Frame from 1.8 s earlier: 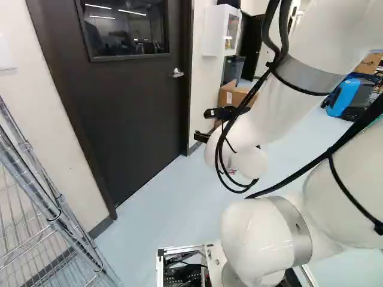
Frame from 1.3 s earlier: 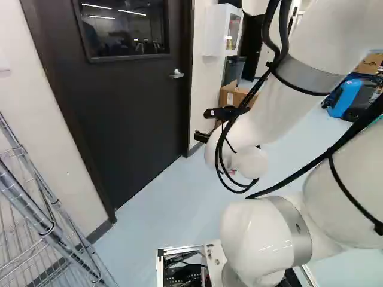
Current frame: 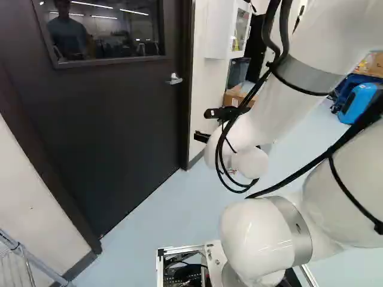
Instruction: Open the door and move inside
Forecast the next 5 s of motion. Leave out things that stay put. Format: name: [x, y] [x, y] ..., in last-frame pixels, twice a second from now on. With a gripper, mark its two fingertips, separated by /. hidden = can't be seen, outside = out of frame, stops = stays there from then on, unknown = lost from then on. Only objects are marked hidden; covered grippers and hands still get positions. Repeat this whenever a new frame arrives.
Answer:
dark door with window: [105, 91] [114, 94] [123, 96] [124, 98] [120, 100] stops
robot's right gripper: [198, 130]/[224, 129] [198, 130]/[224, 129] [198, 130]/[224, 129] [198, 130]/[224, 129] [198, 130]/[224, 128] [198, 124]/[223, 123] [197, 115]/[222, 114] [196, 106]/[222, 105] [195, 97]/[220, 96] [192, 90]/[217, 87] [191, 85]/[215, 79]

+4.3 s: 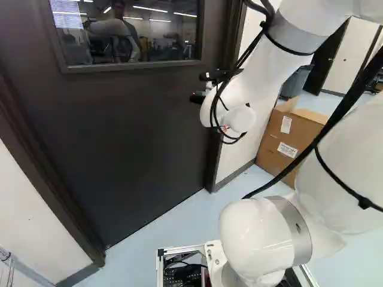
robot's right gripper: [193, 93]/[218, 91] [191, 87]/[216, 82] [190, 85]/[214, 77] [189, 87]/[211, 77] [189, 87]/[211, 77] [189, 91]/[210, 81] [187, 97]/[207, 87] [186, 103]/[206, 94] [187, 108]/[206, 99] [187, 109]/[204, 101] [179, 107]/[196, 98]

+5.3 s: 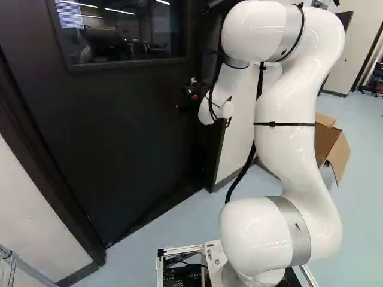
dark door with window: [115, 98] [114, 97] [111, 96] [109, 95] [107, 95] stops
robot's right gripper: [176, 106]/[192, 96] [170, 104]/[185, 94] [163, 102]/[177, 92] [157, 101]/[171, 91] [153, 104]/[167, 93] [148, 107]/[163, 95] [143, 110]/[159, 98] [137, 114]/[153, 101] [130, 116]/[146, 102] [124, 116]/[140, 101] [117, 115]/[133, 101]

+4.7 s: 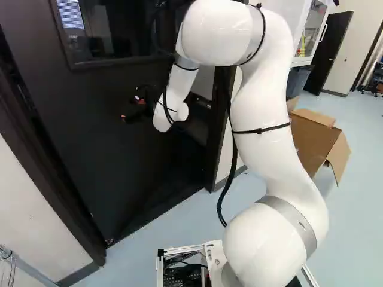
dark door with window: [107, 94] [104, 94] [98, 93] [93, 92] [90, 91] stops
robot's right gripper: [121, 115]/[137, 101] [114, 115]/[130, 100] [113, 114]/[128, 100] [122, 114]/[138, 100] [131, 113]/[148, 100] [141, 113]/[158, 101] [150, 113]/[169, 102] [161, 113]/[181, 104] [173, 113]/[194, 105] [183, 115]/[206, 109] [192, 117]/[216, 113]

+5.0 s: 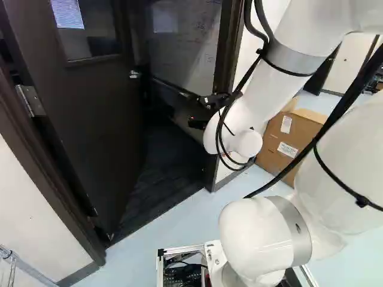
dark door with window: [89, 91] [83, 97] [80, 104] [85, 107] [96, 109] [109, 109] stops
robot's right gripper: [192, 117]/[216, 113] [192, 117]/[216, 113] [192, 117]/[216, 113] [192, 117]/[216, 113] [192, 117]/[216, 113] [192, 117]/[216, 113] [192, 117]/[216, 113] [190, 115]/[213, 111] [187, 111]/[210, 109] [183, 109]/[206, 107] [180, 107]/[202, 106]

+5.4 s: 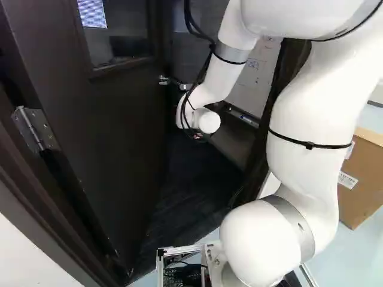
dark door with window: [109, 109] [109, 109] [109, 109] [109, 109] [109, 109] [103, 110] [97, 110] [91, 110] [84, 111] [77, 112] [72, 112]
robot's right gripper: [176, 105]/[199, 105] [172, 104]/[194, 105] [165, 103]/[187, 104] [157, 103]/[179, 103] [149, 104]/[171, 103] [139, 104]/[162, 103] [129, 105]/[151, 102] [117, 107]/[141, 102] [106, 109]/[129, 102] [94, 111]/[118, 103] [81, 114]/[106, 104]

